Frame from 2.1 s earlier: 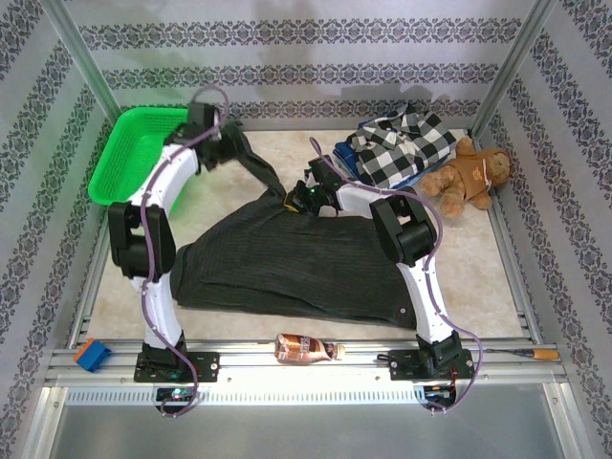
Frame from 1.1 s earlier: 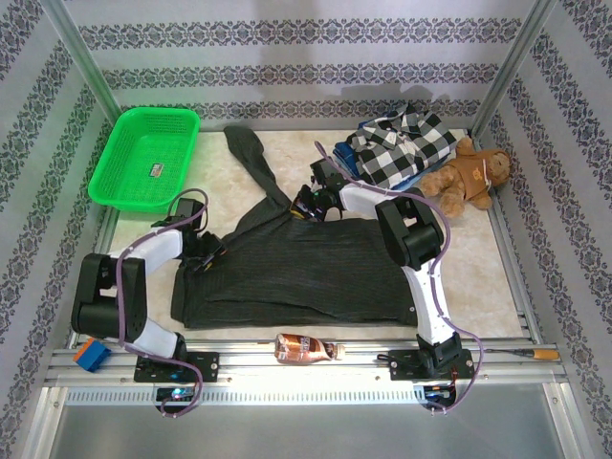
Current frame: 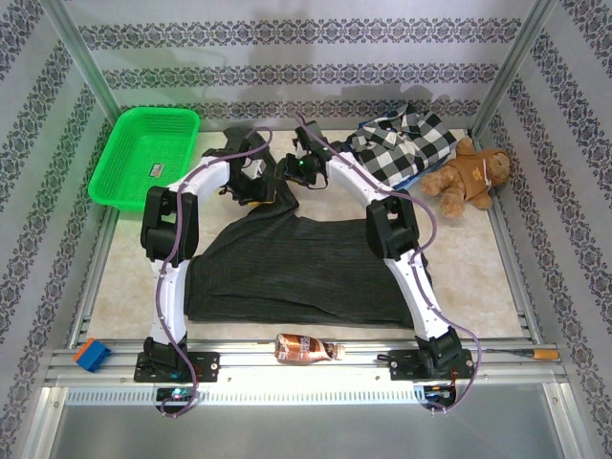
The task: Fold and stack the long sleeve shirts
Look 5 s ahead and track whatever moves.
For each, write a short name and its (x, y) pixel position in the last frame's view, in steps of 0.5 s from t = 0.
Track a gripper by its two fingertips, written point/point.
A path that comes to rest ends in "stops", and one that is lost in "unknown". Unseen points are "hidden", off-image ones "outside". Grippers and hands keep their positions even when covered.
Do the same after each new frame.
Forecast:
robot's left gripper: (249, 192)/(262, 194) (254, 195)/(260, 196) (253, 198)/(253, 198) (229, 204)/(230, 204) (220, 198)/(226, 196) (226, 163)/(241, 157) (234, 167)/(251, 160) (235, 151)/(248, 139) (247, 134)/(249, 131) (258, 107)/(258, 107) (244, 137)/(258, 128)
robot's right gripper: (290, 167)/(300, 170) (288, 171)/(296, 173) (295, 169)/(295, 169) (306, 166)/(306, 166) (307, 163)/(307, 163) (313, 149)/(313, 149) (314, 153)/(314, 153) (311, 160)/(311, 160) (307, 162)/(307, 162) (312, 170)/(312, 170) (320, 153)/(330, 159)

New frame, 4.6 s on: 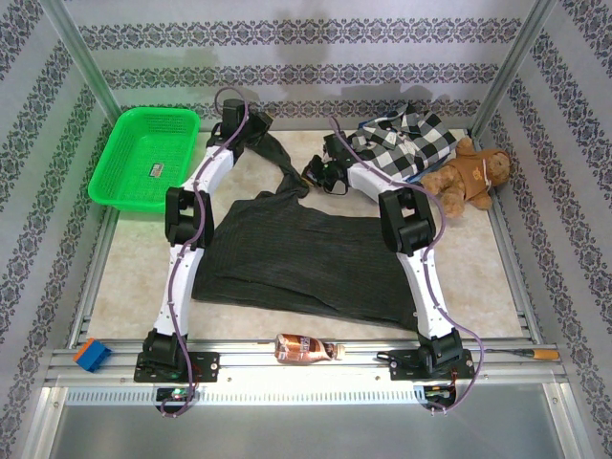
dark pinstriped shirt: (306, 254) (306, 254) (306, 256) (306, 262) (306, 268) (306, 272) stops
robot's left gripper: (257, 111)/(259, 108) (237, 161)/(251, 152) (230, 217)/(245, 210) (229, 238)/(243, 231) (232, 257)/(246, 251) (233, 260)/(247, 253) (232, 264)/(246, 256) (199, 220)/(222, 209) (200, 211)/(218, 209) (213, 209)/(227, 209) (221, 199)/(222, 199)
robot's right gripper: (315, 169)/(316, 170) (313, 139)/(326, 143) (279, 154)/(298, 150) (286, 155)/(304, 151) (279, 163)/(296, 162) (289, 175)/(293, 175) (291, 165)/(293, 166) (291, 154)/(309, 161) (328, 175)/(350, 180) (365, 200)/(387, 207) (395, 206)/(416, 213)

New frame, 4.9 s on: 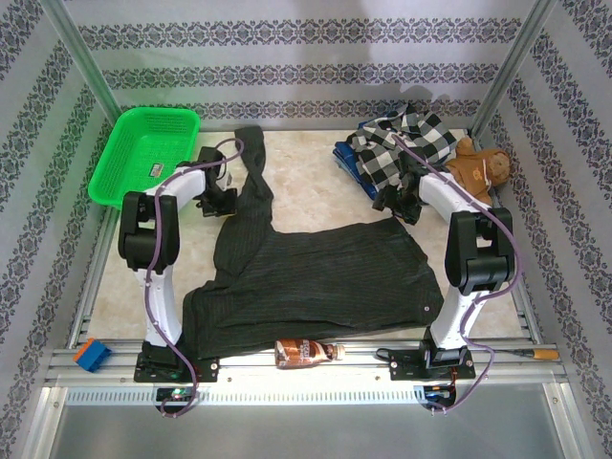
dark pinstriped shirt: (305, 276) (304, 275) (304, 274) (301, 270) (299, 258) (299, 260) (297, 267) (295, 275) stops
robot's left gripper: (220, 205)/(220, 205) (218, 195)/(218, 195) (213, 195)/(214, 195) (206, 191)/(207, 191) (201, 174)/(201, 174) (191, 181)/(191, 181) (180, 215)/(181, 215) (178, 245)/(179, 245) (171, 265)/(187, 264) (158, 207)/(185, 196) (171, 187)/(193, 182)
robot's right gripper: (393, 205)/(415, 214) (400, 214)/(415, 216) (403, 212)/(412, 212) (406, 207)/(407, 207) (404, 191)/(405, 191) (409, 199)/(410, 199) (416, 225)/(416, 225) (420, 249)/(420, 249) (416, 260)/(421, 262) (392, 221)/(419, 227) (355, 211)/(384, 211)

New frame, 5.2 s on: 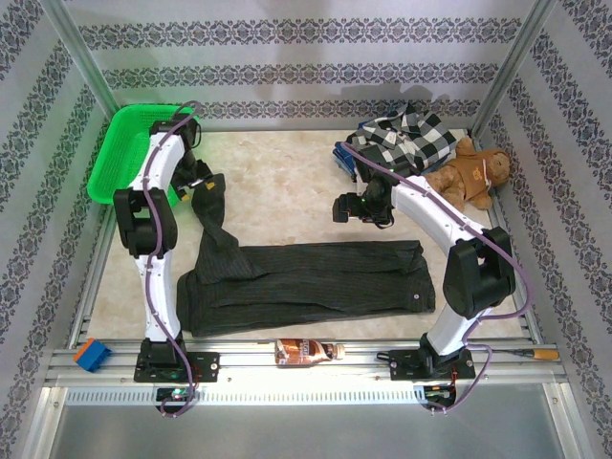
robot's left gripper: (174, 186)/(194, 182) (182, 179)/(198, 176) (190, 177)/(191, 176) (178, 173)/(195, 169) (185, 178)/(204, 175) (198, 173)/(200, 173) (215, 151)/(218, 151) (199, 172)/(201, 171) (159, 184)/(161, 182) (165, 195)/(167, 194) (149, 205)/(150, 203)
robot's right gripper: (353, 210)/(382, 211) (351, 208)/(379, 210) (350, 206)/(378, 207) (349, 203)/(377, 205) (348, 200)/(376, 202) (347, 196)/(375, 197) (347, 201)/(375, 203) (360, 220)/(389, 224) (270, 245)/(295, 240) (267, 251)/(290, 247) (246, 239)/(254, 239)

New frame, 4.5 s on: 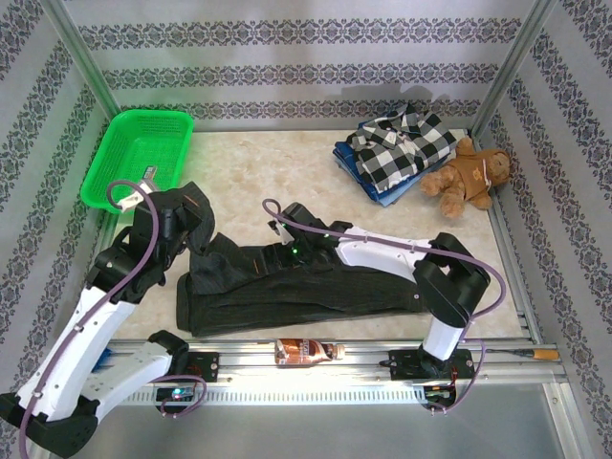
dark pinstriped shirt: (291, 280) (290, 280) (290, 280) (294, 279) (300, 279) (302, 282) (304, 284) (305, 287) (305, 288) (305, 286) (307, 280)
robot's left gripper: (165, 195)/(167, 194) (149, 205)/(151, 203) (154, 201)/(156, 200) (204, 190)/(206, 189) (265, 191)/(268, 190) (323, 207)/(336, 205) (307, 197)/(337, 192) (227, 240)/(249, 235) (204, 261)/(228, 253) (175, 261)/(202, 244) (166, 273)/(193, 251)
robot's right gripper: (267, 251)/(291, 247) (246, 238)/(254, 239) (242, 277)/(249, 277) (264, 258)/(279, 261) (340, 247)/(356, 255) (383, 258)/(399, 272) (398, 241)/(415, 258) (389, 237)/(405, 247) (383, 249)/(396, 253) (386, 253)/(386, 253) (381, 217)/(381, 217)

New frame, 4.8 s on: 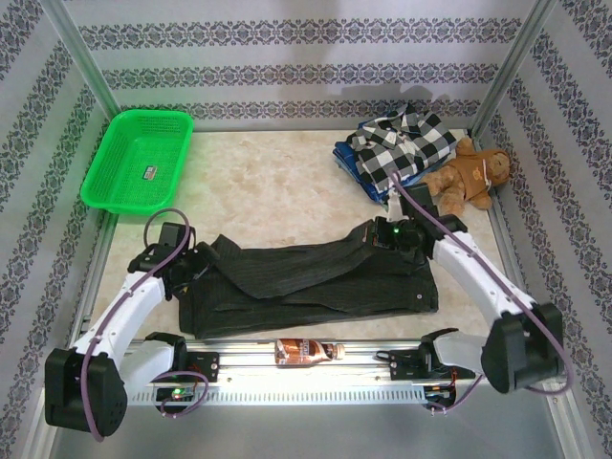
dark pinstriped shirt: (306, 284) (307, 273) (309, 262) (310, 254) (308, 256) (306, 259) (306, 266) stops
robot's left gripper: (169, 269)/(197, 250) (167, 288)/(188, 268) (175, 273)/(189, 257) (178, 246)/(191, 230) (179, 242)/(192, 225) (180, 238)/(193, 222) (179, 236)/(194, 216) (161, 227)/(181, 203) (189, 201)/(216, 184) (235, 220)/(263, 208) (240, 231)/(269, 221)
robot's right gripper: (382, 230)/(382, 230) (378, 201)/(379, 201) (369, 173)/(369, 173) (329, 155)/(329, 155) (320, 141)/(320, 141) (267, 162)/(267, 162) (211, 208)/(211, 208) (207, 220)/(207, 220) (354, 186)/(354, 187) (402, 225)/(402, 226) (417, 252)/(417, 252)

